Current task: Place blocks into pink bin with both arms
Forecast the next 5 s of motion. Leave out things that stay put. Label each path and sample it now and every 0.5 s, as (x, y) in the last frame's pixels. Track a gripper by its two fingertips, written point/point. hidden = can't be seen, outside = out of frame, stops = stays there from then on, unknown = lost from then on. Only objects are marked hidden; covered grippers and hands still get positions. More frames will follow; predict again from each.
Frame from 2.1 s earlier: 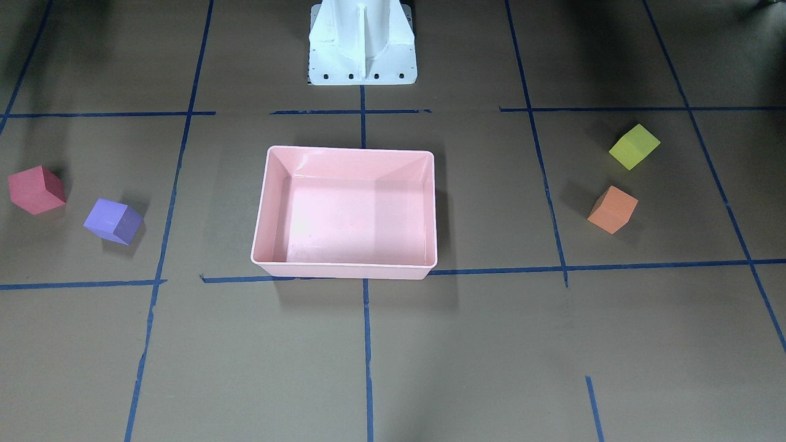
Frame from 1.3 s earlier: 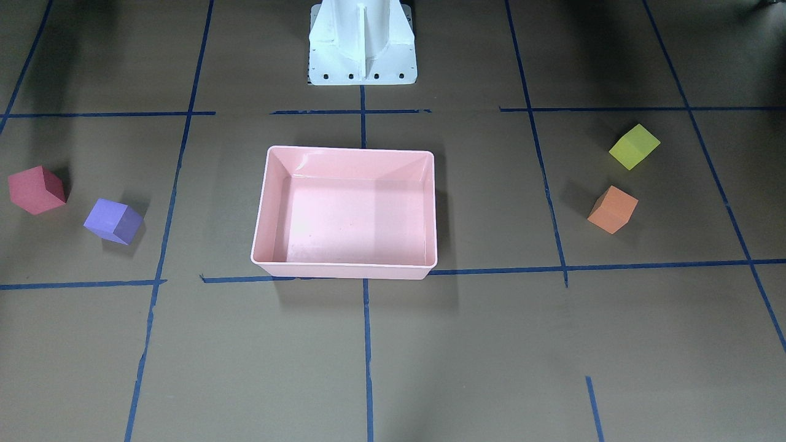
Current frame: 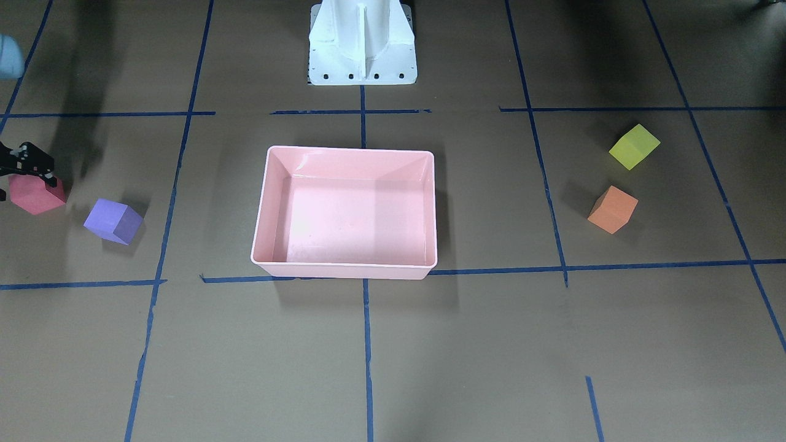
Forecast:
red block: (37, 190) (41, 192) (97, 188) (178, 180) (259, 173) (287, 188) (295, 210) stops
robot's left gripper: outside outside outside outside outside outside outside (769, 181)/(720, 159) (686, 200)/(641, 180) (646, 209)/(604, 190) (638, 214)/(597, 195)
robot's right gripper: (55, 187)/(8, 199) (58, 192)/(21, 201) (83, 182)/(50, 191) (172, 170)/(137, 174) (289, 172)/(255, 170) (313, 173)/(264, 166) (275, 188)/(223, 184) (151, 207)/(91, 214) outside outside outside

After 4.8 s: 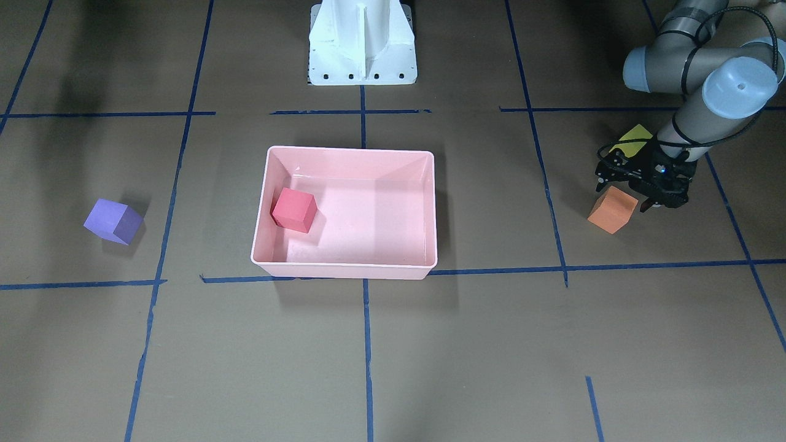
orange block: (613, 210) (613, 210) (612, 210) (576, 200) (541, 191) (502, 188) (458, 196) (414, 203) (389, 207) stops
robot's left gripper: (641, 211)/(600, 192) (636, 217)/(596, 200) (627, 221)/(589, 204) (617, 221)/(589, 208) (587, 205)/(558, 197) (484, 182)/(453, 178) (416, 187)/(376, 186) stops
robot's right gripper: outside outside outside outside outside outside outside (62, 200)/(8, 205) (112, 213)/(64, 209) (126, 218)/(80, 214) (132, 221)/(89, 217)

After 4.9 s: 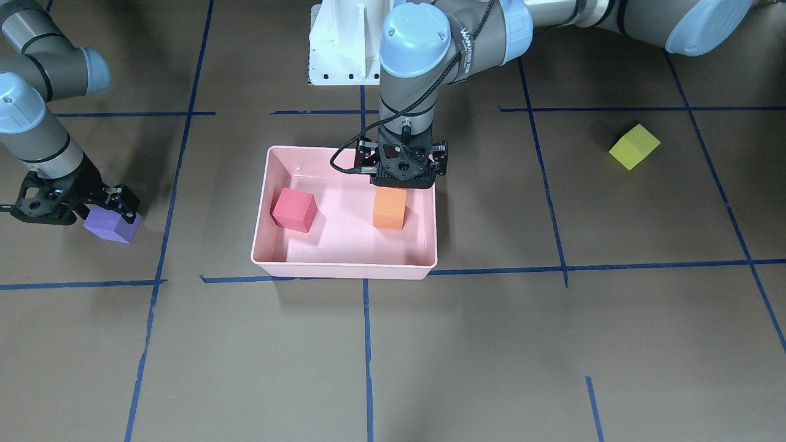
purple block: (113, 221) (117, 220) (150, 206) (220, 192) (290, 189) (351, 199) (341, 196) stops
robot's left gripper: (421, 188)/(373, 185) (443, 194)/(394, 187) (538, 207)/(490, 188) (665, 203)/(616, 179) (710, 185)/(660, 162) (714, 177)/(665, 158) (709, 168)/(662, 152) (676, 155)/(636, 136) (659, 146)/(623, 124) stops
robot's right gripper: (131, 221)/(86, 217) (138, 219)/(108, 218) (167, 206)/(136, 207) (225, 194)/(193, 193) (323, 185)/(293, 180) (377, 181)/(334, 171) (341, 174)/(294, 168) (300, 169)/(251, 167) (290, 167)/(241, 165) stops

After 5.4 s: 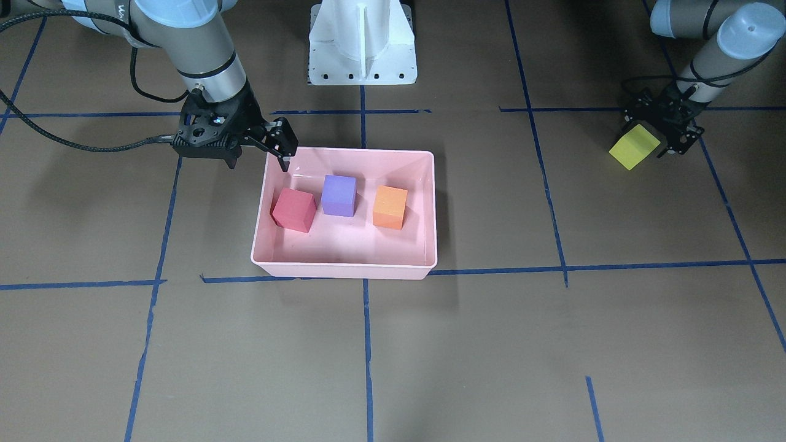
yellow block: (634, 146) (634, 146) (630, 145) (616, 153) (590, 179) (539, 203) (453, 226) (376, 247) stops
robot's left gripper: (657, 157)/(625, 133) (650, 163)/(619, 139) (636, 158)/(616, 141) (638, 161)/(617, 145) (619, 191)/(593, 177) (545, 198)/(513, 190) (418, 209)/(385, 207) (398, 215)/(347, 213) (491, 224)/(441, 216) (675, 227)/(622, 211) outside/(772, 155)
robot's right gripper: (285, 170)/(237, 167) (282, 171)/(234, 168) (281, 171)/(232, 168) (228, 179)/(173, 181) (100, 186)/(36, 202) outside outside outside stops

